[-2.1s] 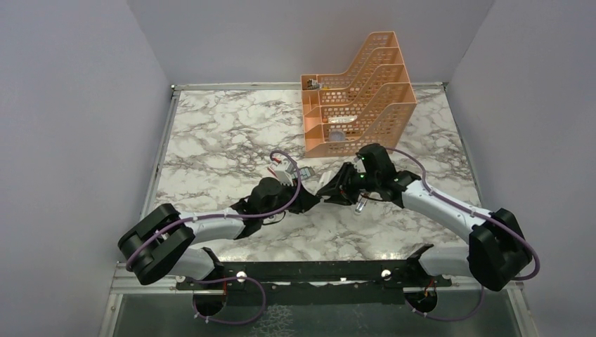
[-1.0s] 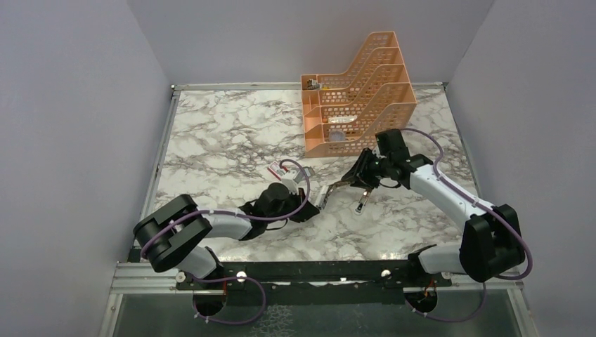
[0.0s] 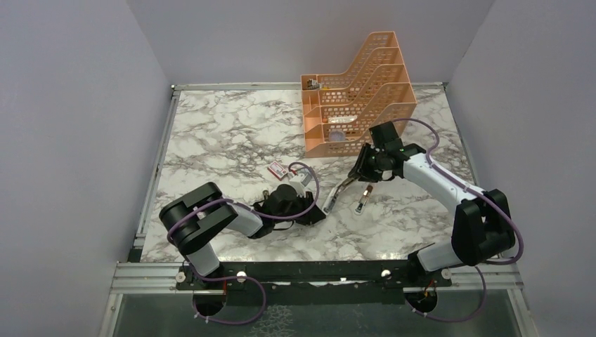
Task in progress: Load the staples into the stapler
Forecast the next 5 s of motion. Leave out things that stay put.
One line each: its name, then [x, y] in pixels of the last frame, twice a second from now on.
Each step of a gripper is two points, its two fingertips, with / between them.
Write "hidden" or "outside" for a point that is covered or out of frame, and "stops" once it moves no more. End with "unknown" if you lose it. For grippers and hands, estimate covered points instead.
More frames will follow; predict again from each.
robot's left gripper: [323, 215]/[325, 215] [325, 215]/[330, 216] [327, 209]/[335, 211] [334, 198]/[338, 198] [334, 198]/[340, 199] [333, 199]/[339, 199] [332, 198]/[340, 199] [330, 199]/[340, 199] [315, 170]/[328, 170] [255, 150]/[280, 148] [216, 153]/[246, 147]
robot's right gripper: [352, 175]/[359, 178] [351, 169]/[358, 170] [347, 171]/[355, 171] [346, 171]/[354, 171] [345, 171]/[354, 172] [343, 171]/[353, 171] [341, 171]/[353, 171] [338, 169]/[351, 170] [340, 148]/[353, 148] [313, 160]/[321, 158] [298, 167]/[303, 165]

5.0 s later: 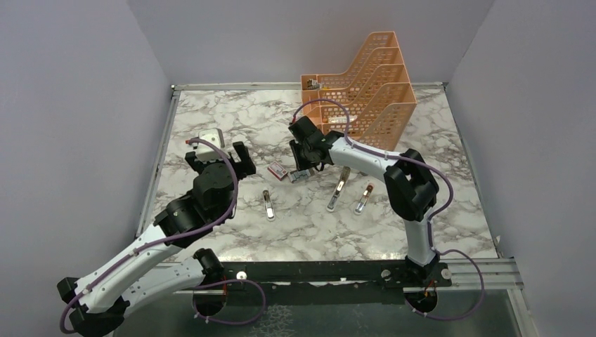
robot's left gripper: [216, 153]/[245, 147] [209, 156]/[239, 149] [207, 158]/[236, 151] stops
robot's right gripper: [298, 168]/[303, 166] [294, 173]/[299, 172] [294, 177]/[300, 175] [294, 177]/[299, 175] [296, 177]/[299, 176] [296, 175]/[299, 175] [301, 194]/[304, 194] [301, 205]/[309, 202] [300, 203]/[306, 202] [301, 203]/[305, 202] [297, 202]/[300, 201]

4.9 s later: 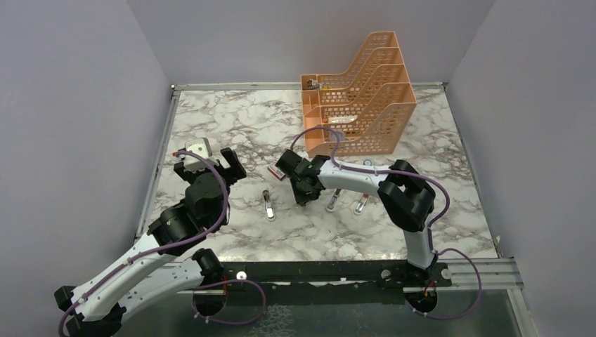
robot's left gripper: [204, 160]/[233, 152] [200, 157]/[228, 148] [191, 162]/[220, 150] [189, 164]/[217, 151] [188, 164]/[216, 151] [188, 164]/[216, 151] [188, 164]/[216, 151] [188, 164]/[215, 151] [188, 164]/[215, 151] [187, 164]/[215, 151] [202, 162]/[230, 151]
robot's right gripper: [301, 202]/[304, 201] [283, 206]/[287, 206] [270, 203]/[274, 203] [267, 204]/[271, 204] [267, 206]/[271, 205] [267, 207]/[271, 206] [267, 210]/[271, 209] [266, 210]/[271, 209] [266, 213]/[273, 212] [273, 205]/[281, 204] [307, 174]/[312, 174]

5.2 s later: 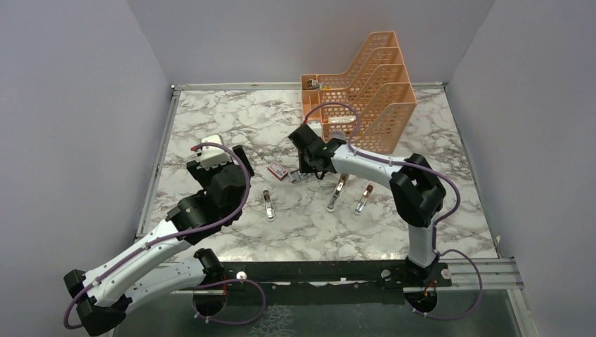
robot's right gripper: [304, 168]/[310, 167] [300, 172]/[307, 170] [302, 173]/[307, 172] [302, 173]/[306, 172] [303, 170]/[306, 169] [309, 189]/[313, 188] [307, 211]/[312, 209] [306, 209]/[316, 207] [308, 209]/[321, 207] [307, 210]/[324, 207] [309, 211]/[329, 208]

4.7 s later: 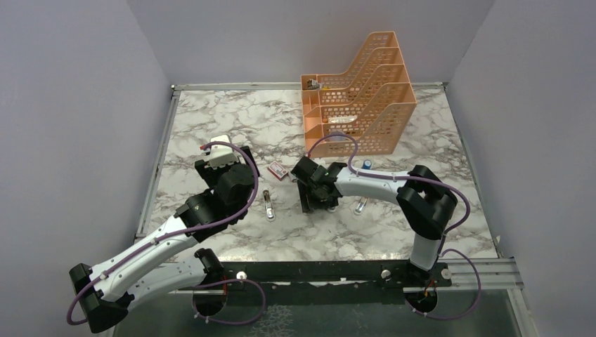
robot's right gripper: [307, 210]/[325, 207] [310, 212]/[330, 209] [307, 207]/[325, 203] [306, 207]/[316, 203] [307, 206]/[310, 204] [310, 200]/[314, 199] [333, 187]/[337, 188] [339, 187]/[343, 188] [322, 185]/[330, 183] [318, 188]/[328, 181] [317, 193]/[326, 186]

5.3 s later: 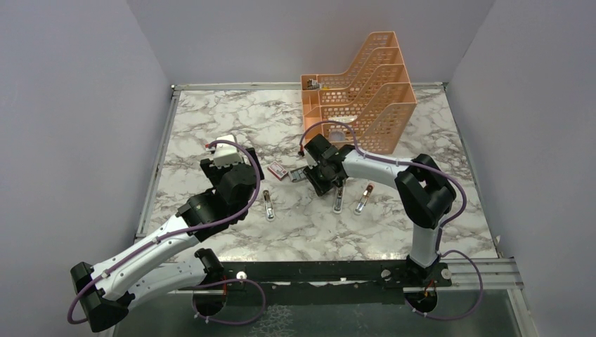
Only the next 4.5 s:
robot's right gripper: [318, 194]/[325, 189] [318, 192]/[324, 188] [320, 190]/[323, 188] [326, 182]/[329, 181] [339, 190]/[343, 191] stops

